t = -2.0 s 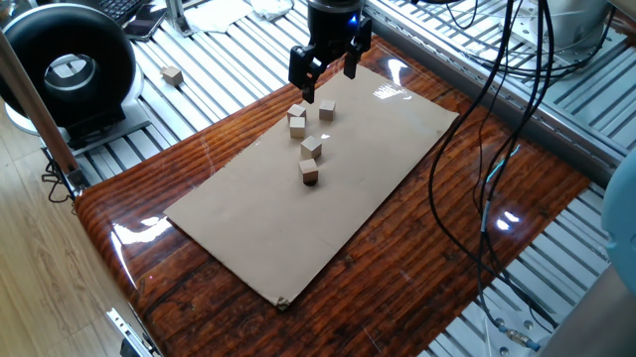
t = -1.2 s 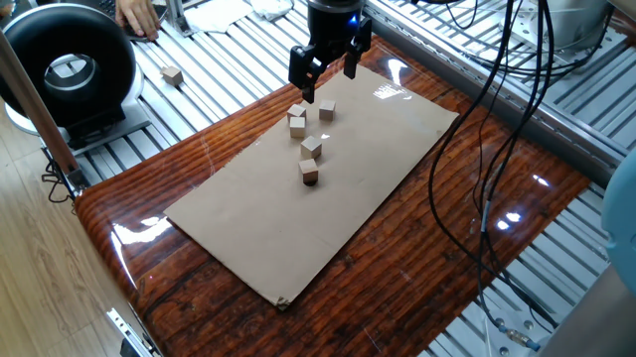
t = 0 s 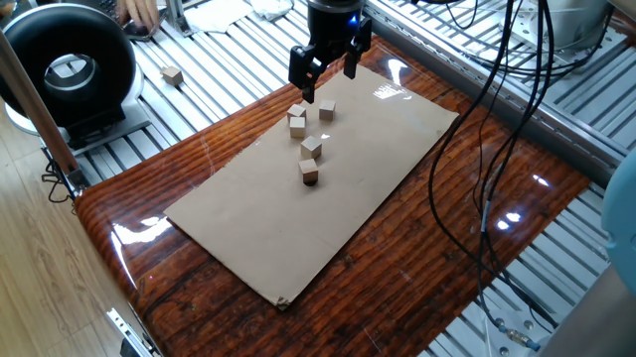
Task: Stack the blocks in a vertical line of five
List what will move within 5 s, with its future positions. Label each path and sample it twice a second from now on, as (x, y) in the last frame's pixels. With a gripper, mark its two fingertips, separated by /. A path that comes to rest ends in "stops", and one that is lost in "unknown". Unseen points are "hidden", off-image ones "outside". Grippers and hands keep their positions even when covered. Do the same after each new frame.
gripper: (310, 99)/(348, 78) (317, 92)/(318, 92) (309, 91)/(309, 91) (322, 105)/(322, 105) (326, 103)/(327, 103) (319, 99)/(320, 99) (323, 125)/(340, 116) (317, 126)/(334, 116) (314, 128)/(330, 117) (320, 132)/(336, 121) (323, 136)/(336, 126)

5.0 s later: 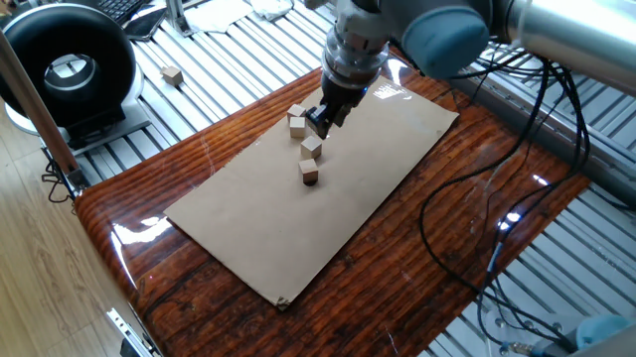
wooden cube: (311, 148) (311, 148) (311, 148) (311, 148) (311, 148) (311, 148) (311, 148) (311, 148) (315, 138) (302, 133) (302, 122)
gripper: (321, 135)/(337, 123) (323, 139)/(337, 129) (313, 143)/(330, 132) (310, 139)/(326, 127) (310, 138)/(326, 123) (304, 139)/(319, 124) (298, 144)/(314, 129) (301, 147)/(313, 137) (303, 147)/(311, 141) (306, 129)/(311, 127) (298, 123)/(299, 123)

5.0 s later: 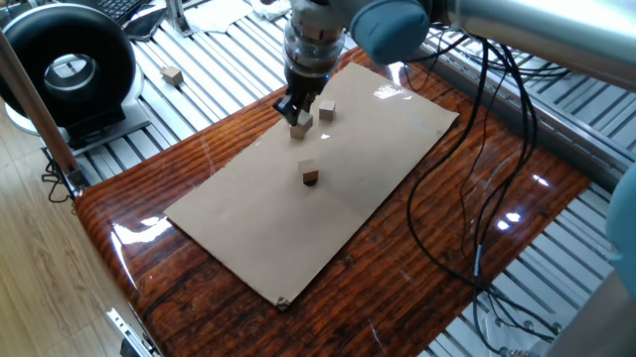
wooden cube: (302, 122) (301, 119) (301, 119) (300, 115) (296, 96) (296, 96) (290, 94) (262, 84) (272, 95) (281, 107) (292, 112)
gripper: (298, 118)/(298, 118) (293, 107)/(294, 107) (292, 95)/(292, 95) (290, 91)/(290, 91) (291, 96)/(291, 96) (286, 92)/(287, 92) (260, 77)/(260, 77) (260, 81)/(261, 80) (269, 92)/(269, 92) (280, 107)/(280, 106) (295, 114)/(295, 114)

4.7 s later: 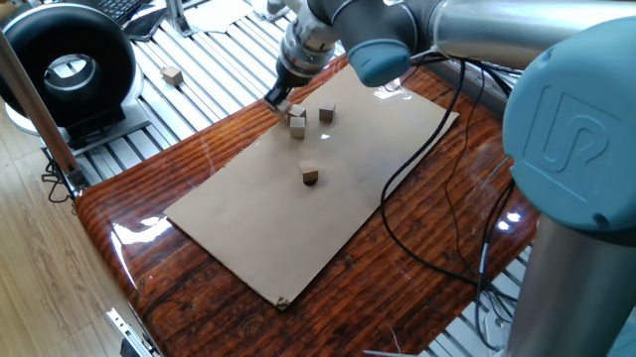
wooden cube: (281, 107) (299, 115) (312, 119) (316, 118) (316, 118) (316, 118) (312, 121) (307, 125) stops
wooden cube: (297, 127) (304, 134) (308, 138) stops
wooden cube: (296, 115) (315, 122) (328, 128) stops
gripper: (279, 106)/(279, 105) (294, 114)/(294, 113) (305, 120)/(306, 119) (310, 114)/(310, 114) (312, 114)/(312, 114) (308, 118)/(308, 118) (304, 121)/(304, 121) (303, 120)/(303, 120) (303, 122)/(303, 121) (298, 130)/(308, 116) (293, 133)/(308, 113)

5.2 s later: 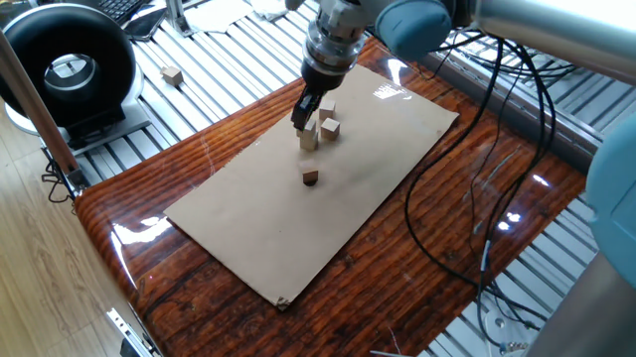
gripper: (300, 127)/(311, 110) (292, 112)/(293, 112) (279, 114)/(279, 113) (285, 120)/(286, 120) (291, 122)/(291, 121) (294, 122)/(294, 122) (296, 121)/(296, 121) (278, 119)/(281, 116) (267, 143)/(285, 117) (287, 172)/(297, 141) (298, 180)/(299, 144)

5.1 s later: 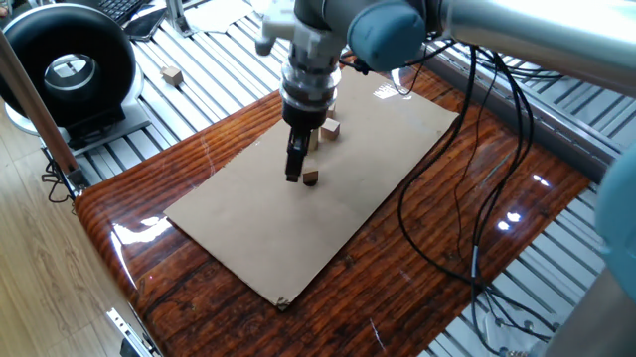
wooden cube: (308, 171) (308, 171) (308, 171) (305, 153) (301, 123) (304, 109) (311, 113) (312, 117) stops
gripper: (291, 178)/(299, 145) (297, 180)/(297, 144) (300, 184)/(296, 152) (304, 180)/(303, 173) (305, 170)/(305, 169) (294, 126)/(294, 126) (297, 110)/(297, 109) (306, 114)/(306, 113) (308, 119)/(308, 119) (305, 120)/(305, 120) (303, 119)/(303, 119)

